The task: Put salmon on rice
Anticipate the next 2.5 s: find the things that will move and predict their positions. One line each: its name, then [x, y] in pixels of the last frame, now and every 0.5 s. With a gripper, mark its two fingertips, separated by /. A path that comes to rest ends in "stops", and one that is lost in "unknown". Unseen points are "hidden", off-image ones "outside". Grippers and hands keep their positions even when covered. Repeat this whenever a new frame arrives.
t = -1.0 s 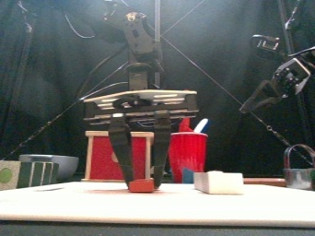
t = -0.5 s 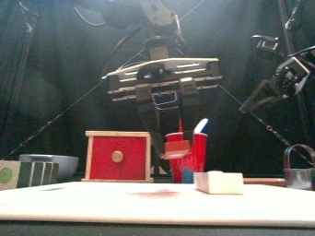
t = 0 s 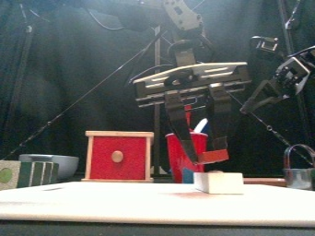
orange-red salmon piece: [212, 157] [219, 160] [218, 164] [219, 164] [221, 167] [222, 168]
white rice block: [219, 183] [219, 183] [220, 182] [223, 182] [225, 183] [226, 183]
left gripper: [195, 163]/[221, 158] [203, 168]/[228, 161] [202, 169]/[227, 164] [202, 169]/[227, 164] [204, 173]/[229, 168] [205, 174]/[231, 168]

